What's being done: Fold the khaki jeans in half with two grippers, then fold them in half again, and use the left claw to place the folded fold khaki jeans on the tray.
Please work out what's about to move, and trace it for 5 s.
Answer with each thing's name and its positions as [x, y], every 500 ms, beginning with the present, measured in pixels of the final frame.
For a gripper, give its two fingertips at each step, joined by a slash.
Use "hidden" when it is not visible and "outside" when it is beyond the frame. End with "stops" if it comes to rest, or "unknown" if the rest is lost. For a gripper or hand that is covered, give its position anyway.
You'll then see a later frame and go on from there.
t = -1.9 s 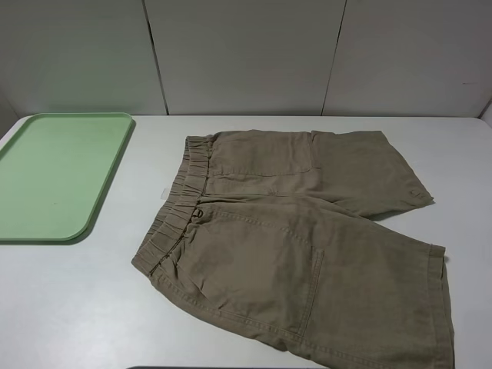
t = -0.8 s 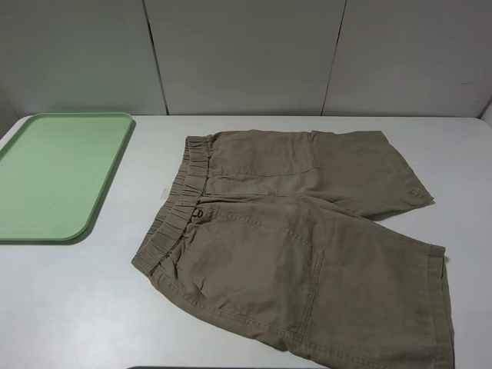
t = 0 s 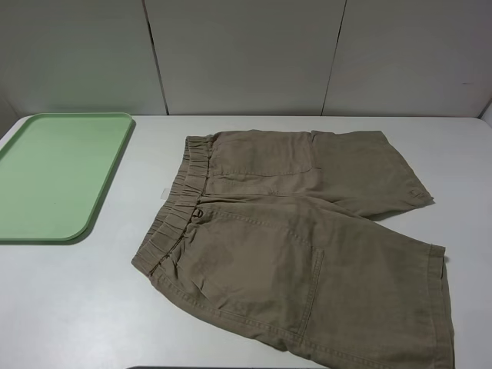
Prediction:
left gripper: outside outside outside [88, 273]/[80, 192] [116, 302]/[126, 224] [137, 318]/[161, 245] [147, 309]/[173, 247] [155, 302]/[180, 243] [157, 300]/[182, 243] [160, 301]/[184, 244] [160, 309]/[183, 252]
right gripper: outside outside outside [470, 255]/[490, 354] [455, 264]/[469, 362] [432, 270]/[433, 365] [395, 275]/[382, 358] [371, 291]/[354, 364] [367, 315]/[355, 367] [364, 317]/[352, 367] [362, 322]/[348, 367]

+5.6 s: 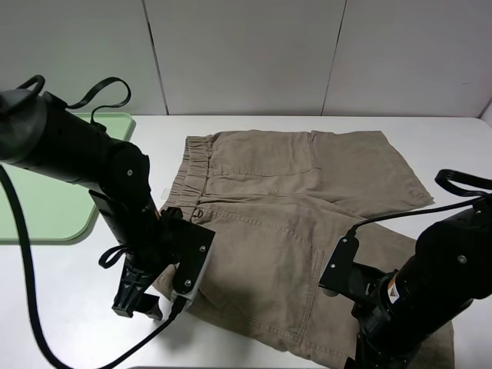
khaki jeans: [309, 243] [310, 241] [308, 239] [308, 239] [303, 230] [289, 217] [279, 209] [281, 206] [281, 200] [277, 193] [274, 185]
left gripper: [161, 317]/[183, 261] [167, 278]/[173, 269] [168, 277]/[172, 269] [167, 277]/[171, 269] [158, 258]/[163, 251] [139, 242]/[144, 236] [111, 231]/[116, 225] [106, 216]/[110, 209] [123, 200]/[126, 194] [144, 185]/[147, 180] [165, 170]/[168, 166]
right gripper: [359, 327]/[344, 367] [358, 329]/[344, 367] [348, 333]/[344, 342] [345, 334]/[341, 341] [334, 300]/[331, 307] [342, 261]/[339, 268] [358, 246]/[355, 253] [363, 201]/[361, 209] [352, 167]/[349, 174] [335, 145]/[333, 151] [319, 123]/[316, 129]

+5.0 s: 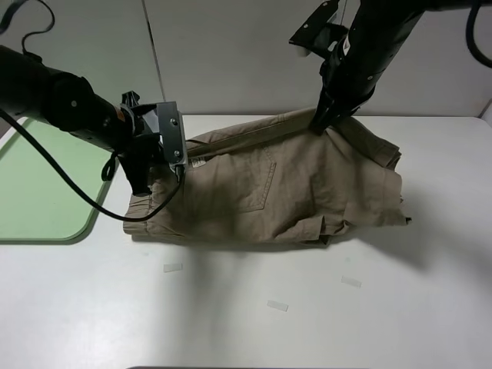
left gripper: [167, 169]/[169, 165] [175, 167]/[175, 159] [174, 169]/[168, 148] [173, 167]/[164, 143] [151, 166]/[138, 141] [107, 152]/[84, 119] outside outside outside outside outside
right gripper: [317, 121]/[314, 127] [320, 129]/[321, 133] [322, 143]/[341, 142] [320, 146]/[342, 144] [319, 153]/[360, 131] [320, 166]/[369, 140] [319, 167]/[370, 145] stops

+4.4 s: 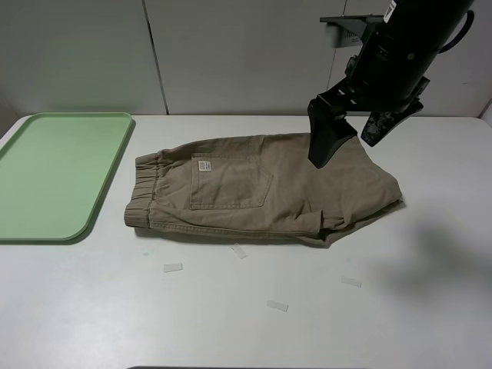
khaki jeans: [264, 187] [264, 187] [264, 187] [264, 187] [264, 187] [264, 187] [264, 187] [264, 187] [273, 187] [330, 170] [380, 148]
right gripper: [317, 168]/[371, 146] [317, 168]/[369, 146] [311, 162]/[363, 143] [312, 149]/[366, 132] [334, 159]/[384, 146] [355, 169]/[402, 160] [357, 186]/[400, 175] [357, 188]/[385, 178] [367, 187]/[374, 183] [417, 141]/[421, 138] [465, 85]/[470, 83]

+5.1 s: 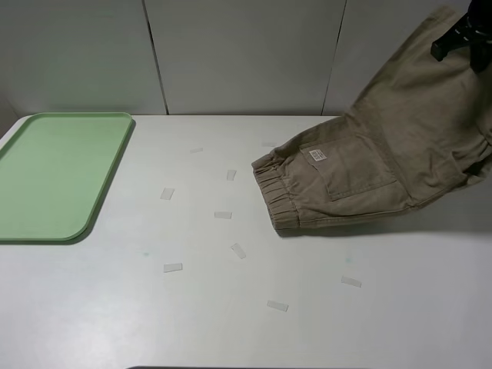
khaki jeans: [392, 142] [365, 158] [327, 180] [318, 183] stops
right gripper: [477, 72]/[482, 69] [386, 103]/[390, 101] [305, 148]/[316, 142] [289, 161]/[331, 133] [313, 157]/[365, 129] [337, 153]/[400, 125] [352, 151]/[421, 123] outside outside outside outside

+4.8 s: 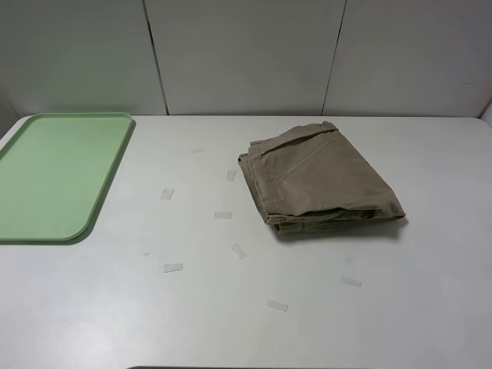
left gripper: outside outside outside outside outside outside outside outside outside [153, 163]/[89, 163] [183, 167]/[123, 167]

